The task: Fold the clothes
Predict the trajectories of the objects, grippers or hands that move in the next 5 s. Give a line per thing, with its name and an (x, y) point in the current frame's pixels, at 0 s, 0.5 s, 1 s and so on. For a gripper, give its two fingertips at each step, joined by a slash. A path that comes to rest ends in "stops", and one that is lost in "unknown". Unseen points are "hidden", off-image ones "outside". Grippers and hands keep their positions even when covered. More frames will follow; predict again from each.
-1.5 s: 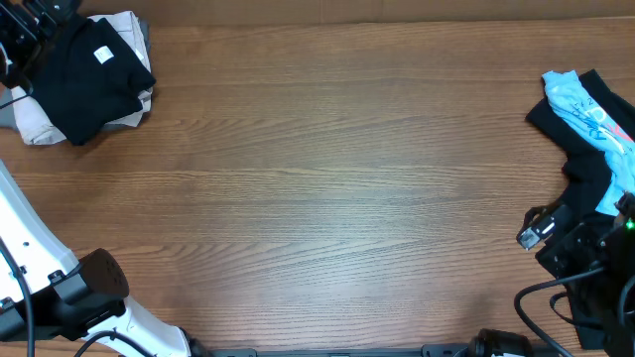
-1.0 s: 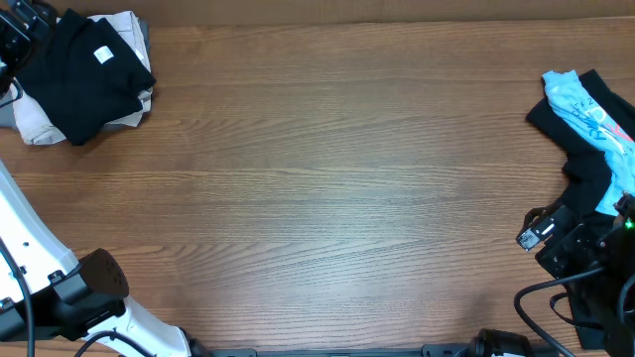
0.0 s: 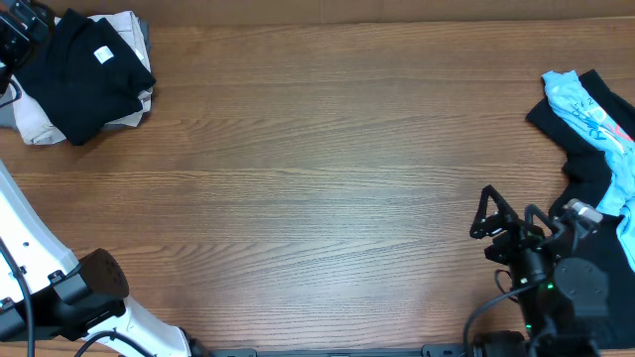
robot's left gripper: (11, 63)/(44, 14) (11, 63)/(44, 14) (11, 63)/(44, 14) (11, 63)/(44, 14) (11, 63)/(44, 14) (11, 63)/(44, 14) (22, 78)/(61, 32) (99, 158)/(155, 129) (152, 197)/(204, 185) (160, 205)/(210, 198) (158, 214)/(207, 206)
robot's right gripper: (482, 187)/(524, 204) (466, 193)/(504, 201) (455, 200)/(500, 202) stops

